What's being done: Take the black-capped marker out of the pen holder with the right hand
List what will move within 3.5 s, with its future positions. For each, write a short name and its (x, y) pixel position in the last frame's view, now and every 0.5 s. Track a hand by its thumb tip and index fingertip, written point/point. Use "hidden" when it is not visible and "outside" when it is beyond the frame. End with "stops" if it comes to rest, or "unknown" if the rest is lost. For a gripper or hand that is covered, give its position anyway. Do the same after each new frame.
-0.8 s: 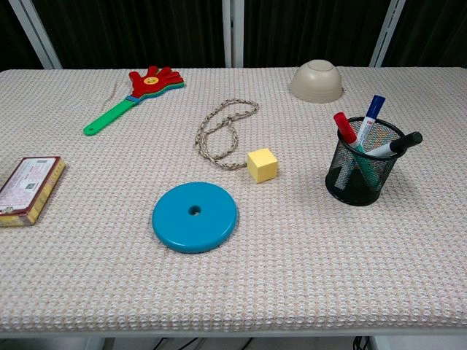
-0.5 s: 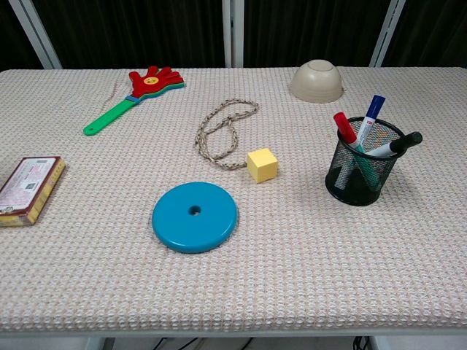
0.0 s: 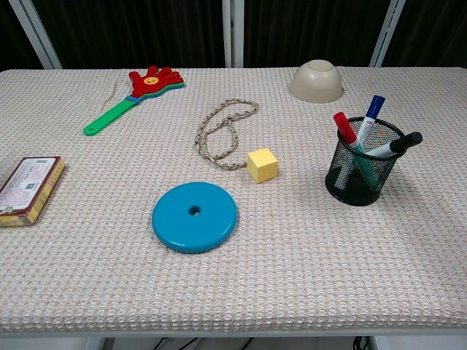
black-capped marker: (382, 150) (382, 150) (382, 150) (382, 150) (382, 149) (403, 120) (447, 96) (466, 127)
right robot hand: outside (439, 158)/(409, 93) (420, 156)/(401, 112) (406, 153)/(398, 127) (406, 147)/(404, 131) (439, 118)/(438, 100) outside outside

